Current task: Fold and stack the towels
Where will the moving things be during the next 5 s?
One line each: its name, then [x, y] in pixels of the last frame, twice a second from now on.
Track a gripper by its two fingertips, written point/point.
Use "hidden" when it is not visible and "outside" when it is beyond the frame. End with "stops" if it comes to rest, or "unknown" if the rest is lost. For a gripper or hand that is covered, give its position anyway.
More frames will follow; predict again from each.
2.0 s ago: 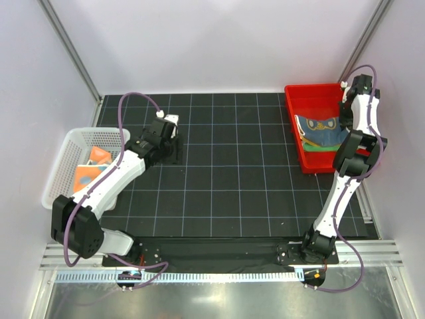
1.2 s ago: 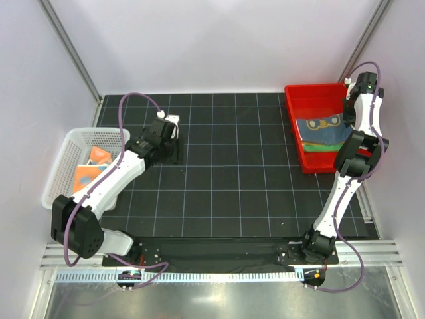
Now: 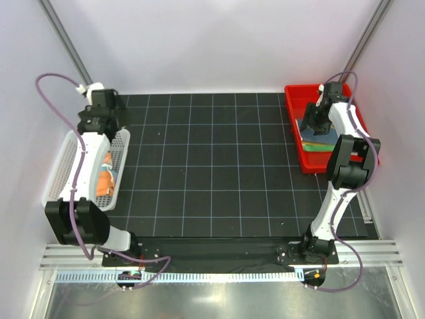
orange polka-dot towel: [96, 173] [99, 154] [103, 135] [175, 164] [222, 183] [222, 183] [222, 183] [221, 184] [217, 174] stops
robot's left gripper: [101, 132]/[124, 120] [95, 170]/[100, 164] [105, 107]/[105, 107] [199, 138]/[200, 137] [193, 176]/[201, 174] [241, 161]/[249, 167] [252, 185]/[257, 191] [253, 179]/[253, 179] [217, 142]/[217, 142] [215, 141]/[215, 141] [220, 144]/[220, 144]
robot's right gripper: [301, 130]/[313, 134] [291, 102]/[313, 109] [283, 107]/[304, 114] [271, 133]/[290, 141] [256, 175]/[274, 182] [264, 149]/[283, 157] [284, 137]/[303, 145] [273, 144]/[294, 150] [233, 148]/[246, 145] [222, 144]/[228, 136] [218, 148]/[219, 143]

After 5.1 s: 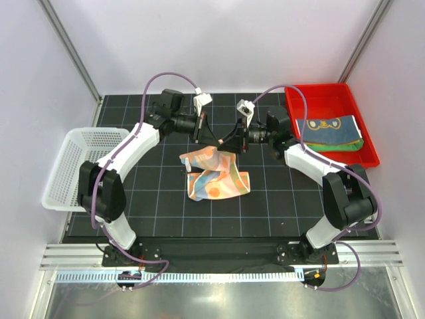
orange polka-dot towel: [216, 173] [217, 170] [223, 173] [224, 175] [224, 175] [224, 175] [226, 173] [228, 147] [242, 139] [235, 160] [205, 158]
robot's left gripper: [220, 144]/[220, 144] [211, 128]/[216, 132] [194, 143]/[203, 142] [197, 146]/[205, 145] [204, 143]/[213, 141] [210, 146]/[217, 142] [218, 149]/[218, 149] [210, 109]/[210, 109] [198, 120]/[198, 120] [206, 127]/[206, 127] [191, 95]/[191, 95]
robot's right gripper: [218, 148]/[218, 144] [227, 143]/[227, 143] [252, 155]/[252, 155] [261, 163]/[261, 163] [262, 163]/[262, 163] [262, 164]/[262, 164] [263, 158]/[263, 158] [261, 111]/[261, 111] [285, 118]/[285, 118] [298, 125]/[298, 125] [246, 104]/[246, 104]

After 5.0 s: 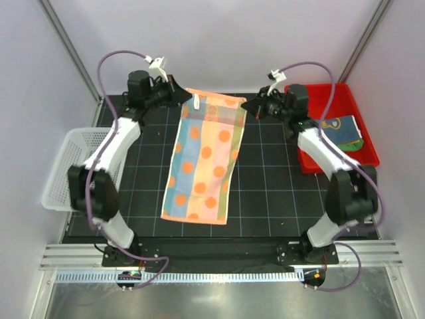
orange polka-dot towel: [204, 158] [204, 153] [201, 156] [199, 166] [198, 171] [198, 174] stops
robot's left gripper: [192, 95]/[192, 95] [189, 102]/[189, 102] [185, 108]/[185, 108] [182, 131]/[183, 131] [177, 141]/[177, 141] [171, 153]/[174, 152] [168, 154]/[174, 152] [170, 165]/[176, 163] [178, 154]/[185, 151] [185, 169]/[190, 167] [164, 171]/[171, 169]
robot's right gripper: [243, 104]/[243, 104] [231, 108]/[231, 108] [229, 123]/[229, 123] [223, 150]/[223, 150] [220, 169]/[220, 169] [219, 185]/[219, 185] [218, 200]/[223, 196] [218, 205]/[223, 200] [218, 206]/[224, 201] [218, 206]/[224, 201] [219, 201]/[226, 195]

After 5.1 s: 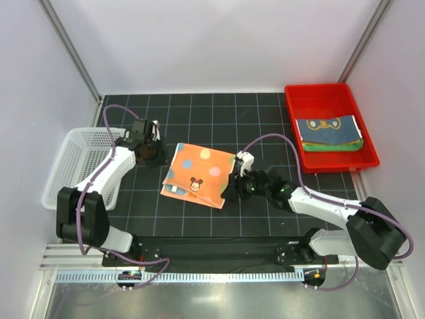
orange polka-dot towel: [199, 175] [199, 175] [202, 172] [207, 167] [208, 167] [208, 167] [208, 167] [208, 169] [207, 170] stops
robot's left gripper: [161, 166]/[170, 164] [162, 174]/[170, 171] [172, 179]/[176, 176] [171, 168]/[178, 164] [176, 181]/[185, 177] [183, 194]/[190, 191] [181, 195]/[187, 193] [183, 195]/[183, 195] [184, 196]/[184, 196] [186, 200]/[186, 200] [181, 181]/[188, 179]
robot's right gripper: [222, 195]/[230, 191] [234, 167]/[243, 168] [230, 154]/[230, 154] [228, 139]/[234, 139] [241, 162]/[251, 166] [240, 172]/[247, 176] [239, 177]/[246, 179] [241, 182]/[246, 184] [243, 182]/[243, 182] [246, 180]/[246, 180] [248, 176]/[250, 177]

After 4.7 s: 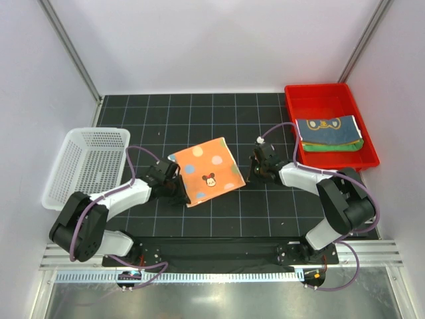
robot's left gripper: [187, 202]/[190, 201] [177, 161]/[184, 159] [168, 163]/[173, 160] [167, 158]/[171, 155] [164, 151]/[171, 146] [169, 150]/[176, 149] [170, 156]/[176, 155] [171, 155]/[176, 155] [172, 155]/[176, 154] [175, 153]/[178, 152] [175, 139]/[181, 138]
robot's right gripper: [247, 180]/[247, 180] [238, 171]/[241, 171] [229, 182]/[231, 182] [229, 182]/[231, 182] [228, 176]/[231, 177] [215, 142]/[224, 138] [220, 138]/[226, 134] [218, 142]/[221, 140] [217, 138]/[222, 136] [221, 140]/[221, 140] [233, 138]/[233, 138]

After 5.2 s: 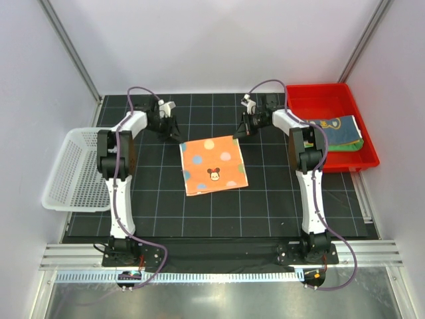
orange polka-dot towel: [213, 165] [213, 165] [212, 165] [213, 163] [213, 164] [214, 167] [214, 171] [214, 175] stops
robot's left gripper: [179, 143]/[184, 142] [184, 143]/[185, 143] [185, 139]/[185, 139] [186, 135]/[186, 135] [186, 140]/[186, 140] [186, 146]/[186, 146] [186, 153]/[186, 153] [188, 168]/[188, 168] [186, 172]/[186, 172] [180, 183]/[184, 183] [176, 177]/[183, 175]
robot's right gripper: [233, 138]/[233, 138] [233, 139]/[233, 139] [235, 139]/[235, 139] [237, 133]/[237, 133] [241, 140]/[241, 140] [242, 145]/[242, 145] [241, 160]/[241, 160] [242, 169]/[242, 169] [243, 177]/[243, 177] [243, 186]/[247, 186] [240, 179]/[248, 181]

